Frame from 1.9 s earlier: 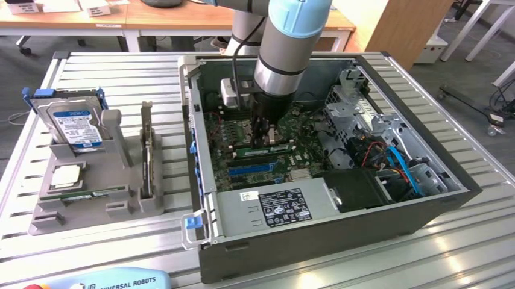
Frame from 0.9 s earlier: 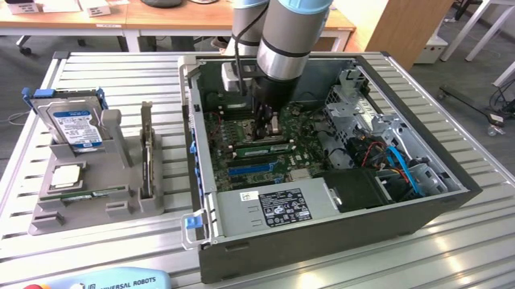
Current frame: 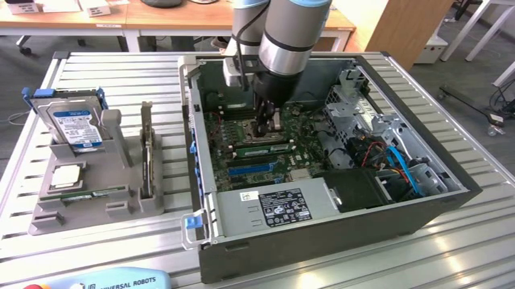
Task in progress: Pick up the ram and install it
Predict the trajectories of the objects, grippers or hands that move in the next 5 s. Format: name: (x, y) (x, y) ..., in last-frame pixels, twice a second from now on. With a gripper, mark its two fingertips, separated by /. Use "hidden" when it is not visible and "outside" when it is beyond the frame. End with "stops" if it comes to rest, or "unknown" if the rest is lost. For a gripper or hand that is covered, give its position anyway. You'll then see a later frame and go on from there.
gripper: (258, 134)/(258, 134) (264, 134)/(264, 134) (270, 133)/(270, 133) (273, 133)/(273, 133) stops

